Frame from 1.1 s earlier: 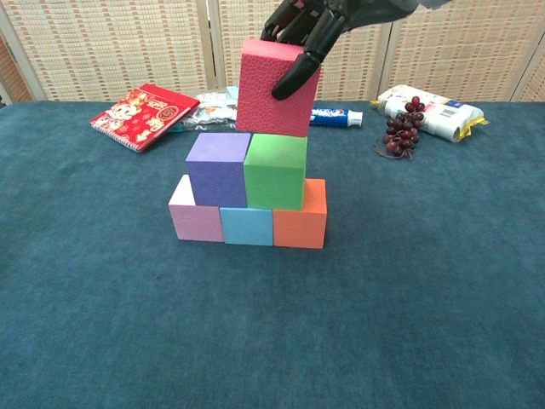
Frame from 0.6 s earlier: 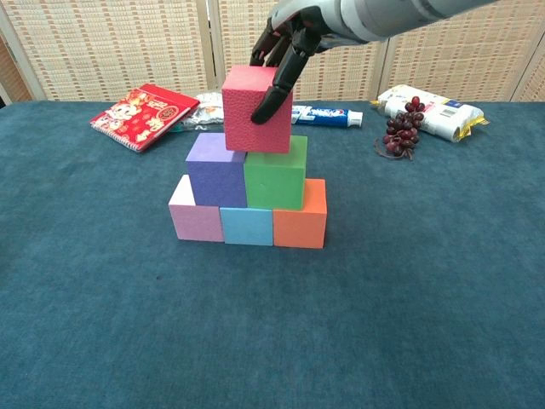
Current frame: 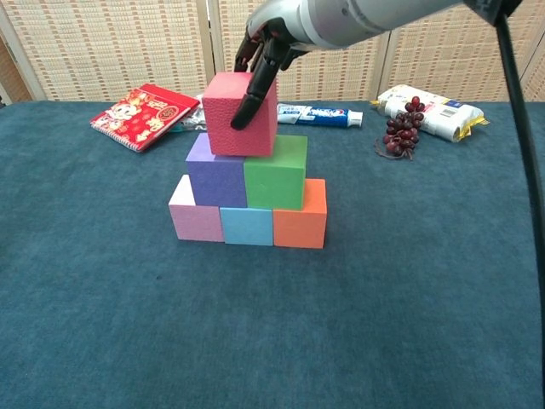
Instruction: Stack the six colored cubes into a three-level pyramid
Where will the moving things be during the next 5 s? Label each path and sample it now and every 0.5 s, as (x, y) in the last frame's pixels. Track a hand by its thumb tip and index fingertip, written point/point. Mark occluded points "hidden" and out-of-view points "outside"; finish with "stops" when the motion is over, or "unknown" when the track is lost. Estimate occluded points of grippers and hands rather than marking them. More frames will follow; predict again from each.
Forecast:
five-fingered robot hand: (237, 124)/(238, 78) (234, 130)/(235, 84) (236, 131)/(236, 85) (239, 131)/(236, 84) (243, 132)/(232, 81) (245, 137)/(231, 80) (244, 137)/(231, 82) (242, 131)/(234, 84) (243, 130)/(236, 84) (246, 135)/(235, 83) (248, 135)/(233, 70)

